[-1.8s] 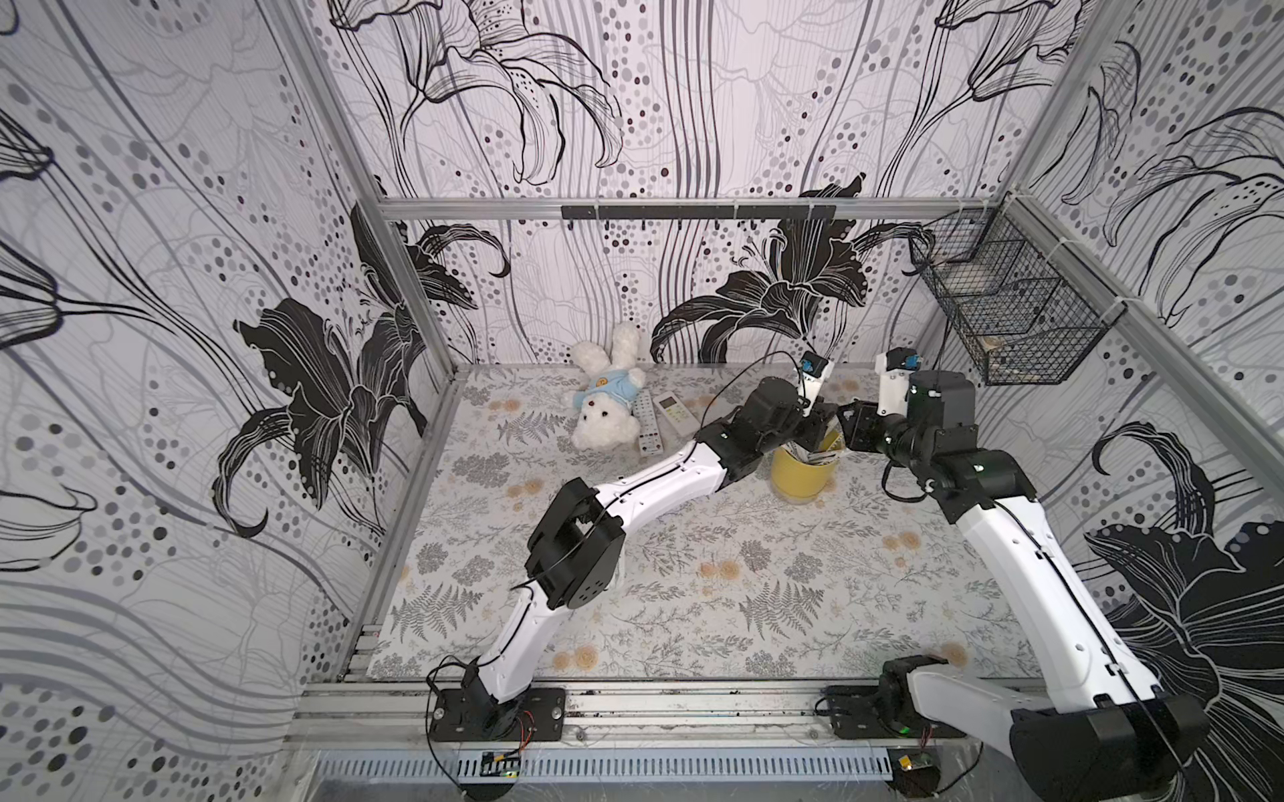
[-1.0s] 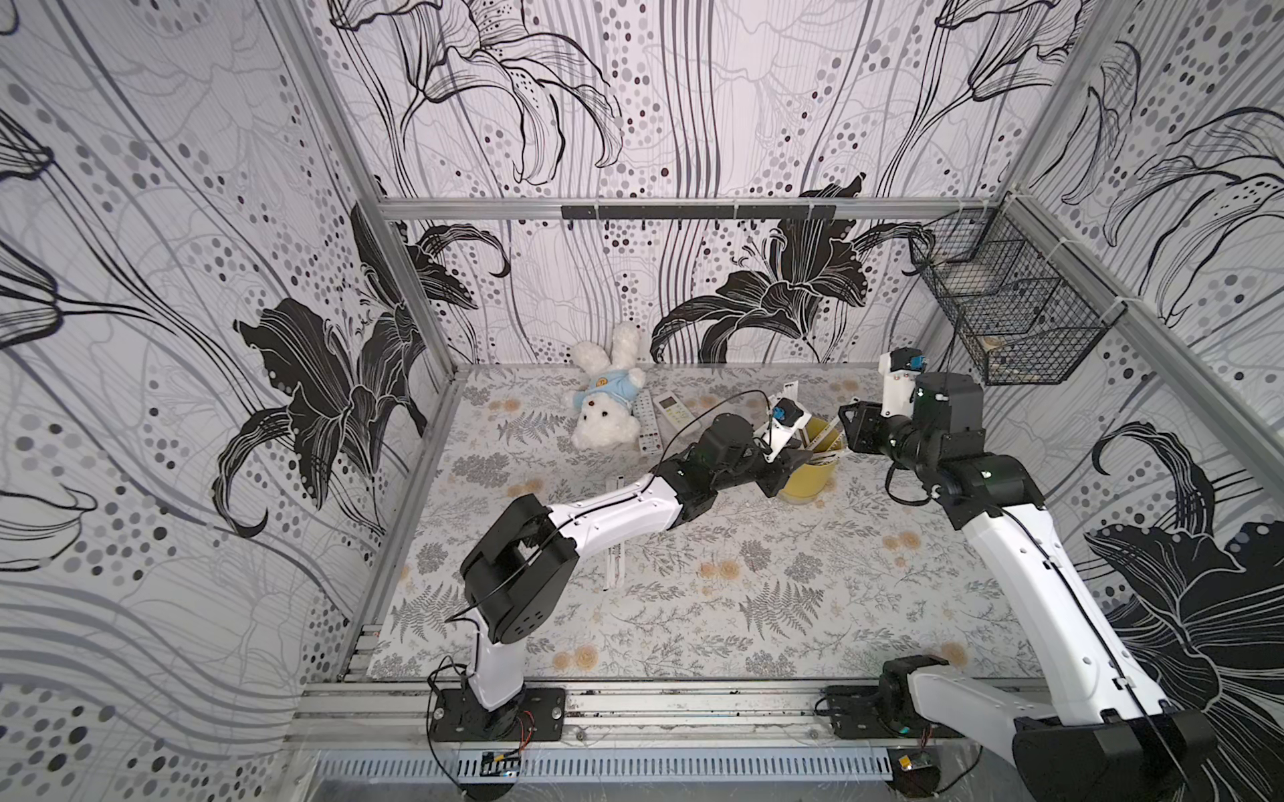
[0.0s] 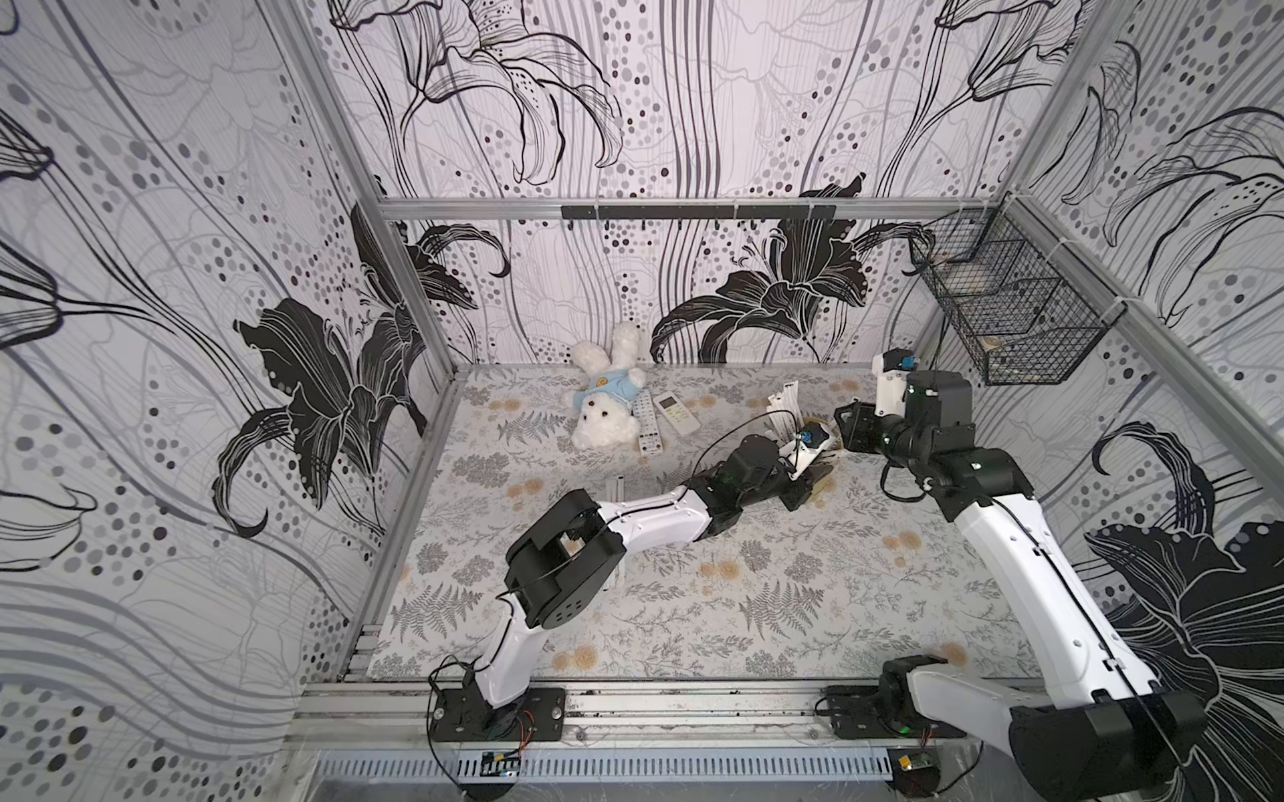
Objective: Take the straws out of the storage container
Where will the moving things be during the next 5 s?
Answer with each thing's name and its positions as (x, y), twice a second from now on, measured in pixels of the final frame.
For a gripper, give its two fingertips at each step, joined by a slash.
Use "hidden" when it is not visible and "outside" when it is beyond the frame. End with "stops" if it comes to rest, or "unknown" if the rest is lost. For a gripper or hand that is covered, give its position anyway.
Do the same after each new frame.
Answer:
robot's left gripper: (817, 453)/(826, 465) (824, 454)/(831, 463) (825, 455)/(826, 457) (823, 453)/(832, 462) (829, 453)/(833, 457) (831, 457)/(832, 458) (828, 433)/(829, 435) (789, 397)/(792, 399) (756, 440)/(786, 452) (752, 421)/(776, 422) (765, 424)/(771, 425)

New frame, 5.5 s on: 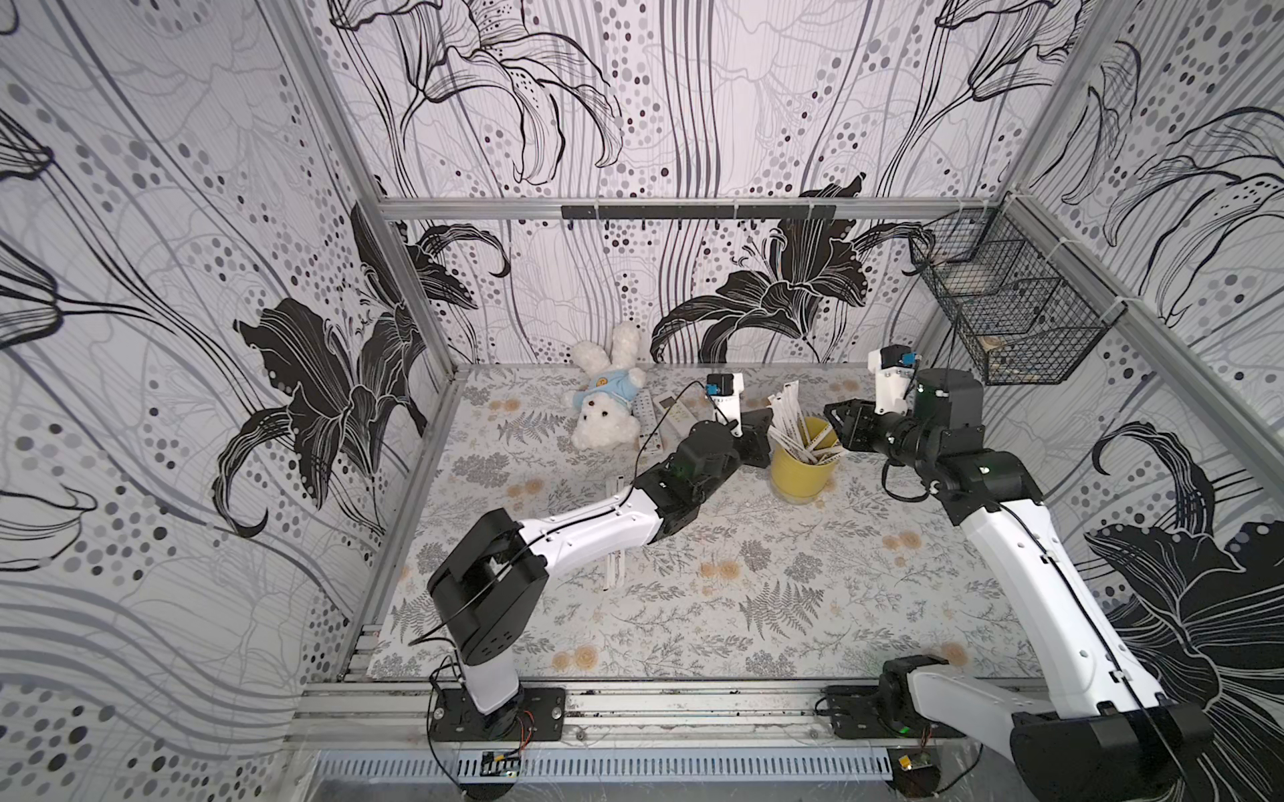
white paper-wrapped straw: (806, 453) (757, 469) (708, 484) (678, 495) (676, 500) (679, 502) (669, 517) (653, 538) (642, 551) (644, 553) (652, 544)
robot's left gripper: (765, 411)/(766, 411) (751, 379)/(752, 379) (622, 444)/(623, 444) (598, 502)/(599, 501) (600, 503)/(602, 503) (605, 503)/(624, 497) (622, 510)/(646, 505) (581, 488)/(605, 483) (569, 489)/(593, 486) (562, 493)/(585, 492) (553, 494)/(575, 492)
robot's right gripper: (826, 407)/(837, 408) (824, 401)/(836, 401) (721, 419)/(731, 415) (674, 459)/(684, 454) (679, 458)/(689, 453) (685, 462)/(695, 457) (673, 474)/(686, 468) (647, 514)/(661, 511) (635, 512)/(649, 509) (640, 518)/(648, 517) (637, 512)/(638, 512)

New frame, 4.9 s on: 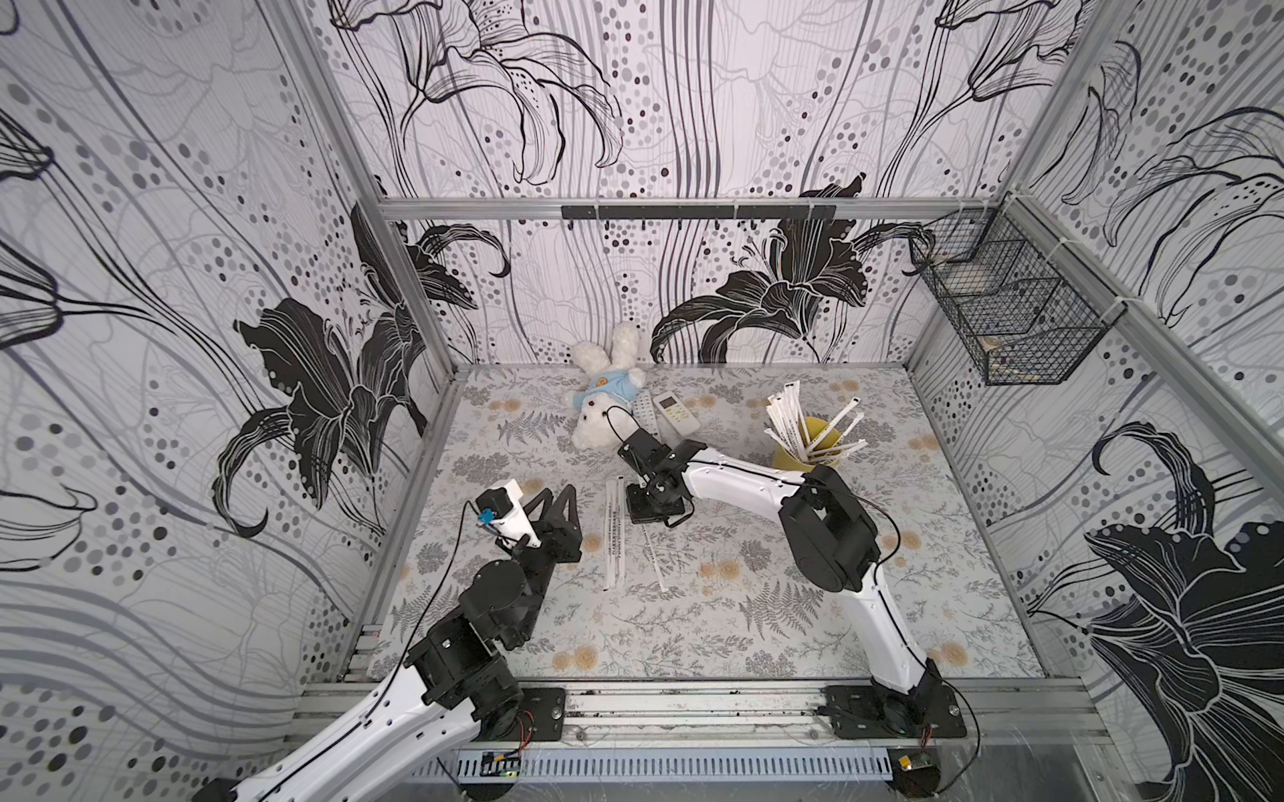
white paper-wrapped straw: (654, 545) (646, 537) (646, 537) (635, 537) (629, 535) stops
robot's left gripper: (555, 493)/(577, 492) (551, 495)/(573, 493) (552, 496)/(573, 494) (551, 496)/(573, 495) (567, 496)/(588, 496) (671, 450)/(689, 456) (758, 433)/(773, 440) (763, 427)/(779, 431) (760, 427)/(774, 430) (765, 427)/(768, 428) (761, 407)/(763, 407)
robot's right gripper: (639, 513)/(640, 513) (631, 501)/(634, 501) (632, 507)/(642, 507) (620, 517)/(629, 518) (619, 499)/(628, 499) (748, 398)/(761, 399) (799, 407)/(812, 408) (793, 407)/(807, 407) (788, 406)/(802, 407) (787, 406)/(800, 406) (786, 395)/(803, 395)

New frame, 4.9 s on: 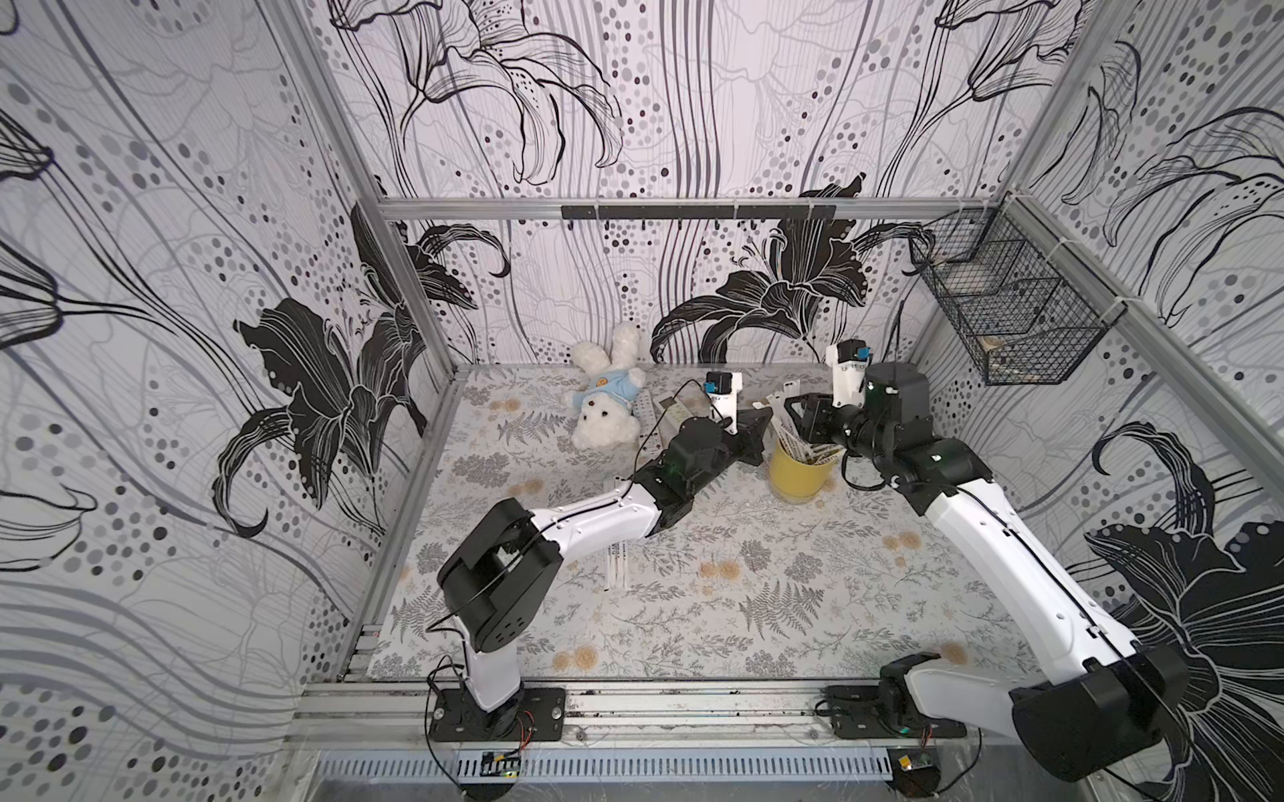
white paper-wrapped straw: (789, 443) (764, 427) (670, 477) (610, 521) (606, 530) (603, 540) (579, 548) (572, 554) (583, 550) (598, 542) (604, 539)
robot's left gripper: (764, 408)/(765, 408) (736, 388)/(738, 388) (668, 424)/(670, 424) (615, 476)/(617, 476) (616, 494)/(617, 494) (605, 483)/(612, 483) (591, 484)/(604, 483) (565, 557)/(580, 552) (578, 545)/(590, 540) (600, 542)/(611, 537) (608, 491)/(623, 488)
robot's right gripper: (787, 401)/(802, 401) (763, 401)/(778, 398) (710, 428)/(723, 421) (677, 463)/(689, 458) (674, 478)/(686, 474) (671, 484)/(683, 480) (672, 481)/(684, 477) (668, 480)/(680, 476) (668, 480)/(680, 476) (668, 480)/(680, 477) (699, 442)/(714, 437)

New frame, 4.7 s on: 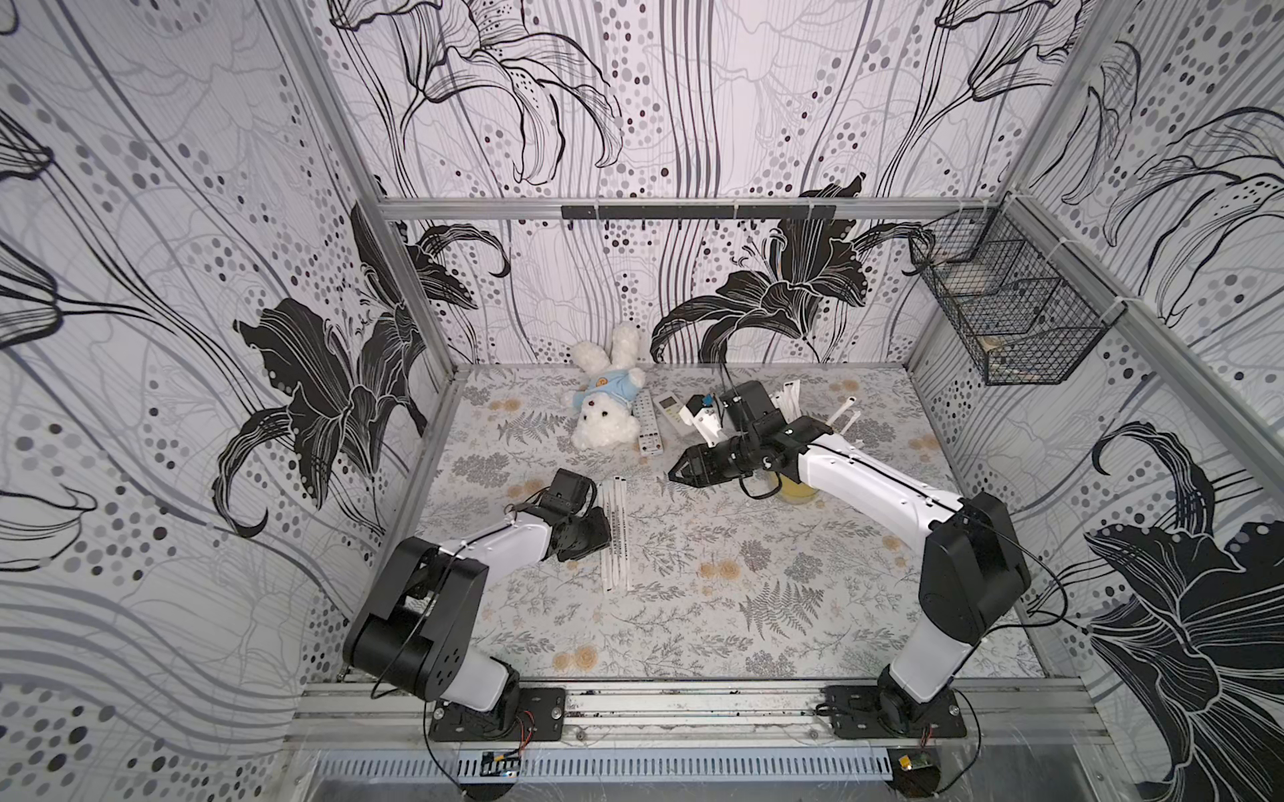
white paper-wrapped straw: (799, 435) hidden (799, 435) (798, 435) (796, 435) (796, 435) (796, 434) (796, 433) (796, 433) (795, 428) (789, 411)
robot's left gripper: (601, 542)/(612, 537) (645, 454)/(661, 455) (745, 452)/(756, 458) (773, 439)/(783, 446) stops
robot's right gripper: (669, 474)/(681, 471) (753, 404)/(769, 401) (791, 411)/(807, 408) (794, 412)/(809, 411) (796, 406)/(807, 404) (806, 401)/(809, 401) (805, 398)/(820, 396) (805, 401)/(817, 400) (807, 402)/(813, 401) (815, 395)/(817, 395) (841, 363)/(842, 363)

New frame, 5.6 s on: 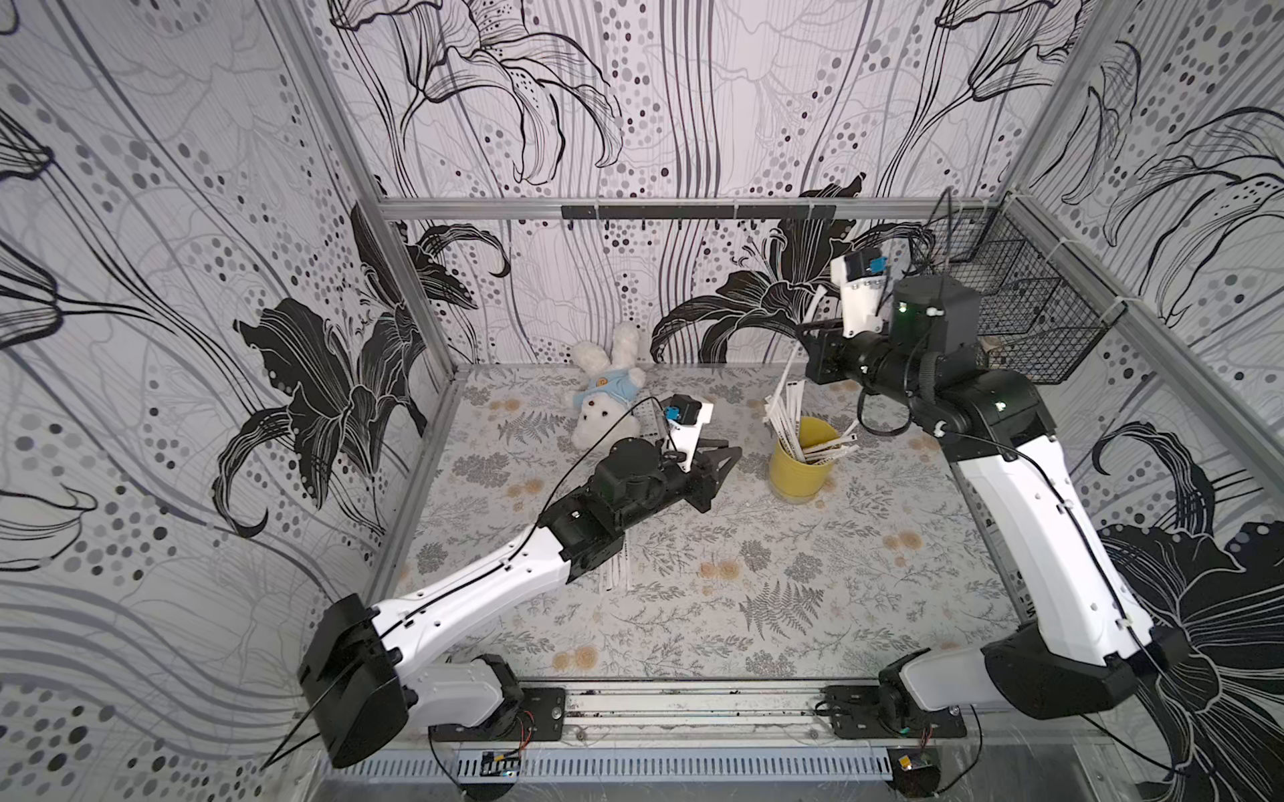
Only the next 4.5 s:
white paper-wrapped straw: (782, 391) (634, 505) (624, 529) stops
robot's left gripper: (731, 446)/(743, 454) (643, 510)/(657, 512) (612, 523)/(625, 523) (611, 522)/(624, 523) (612, 521)/(625, 522) (611, 520)/(624, 521) (617, 510)/(629, 512) (698, 459)/(712, 466) (789, 434)/(799, 448) (814, 427)/(821, 440)
robot's right gripper: (802, 330)/(803, 330) (631, 463)/(631, 463) (608, 488)/(609, 488) (611, 495)/(614, 495) (611, 496)/(618, 497) (607, 495)/(619, 497) (610, 480)/(623, 482) (728, 364)/(743, 364) (793, 413)/(810, 416) (825, 410)/(844, 413)

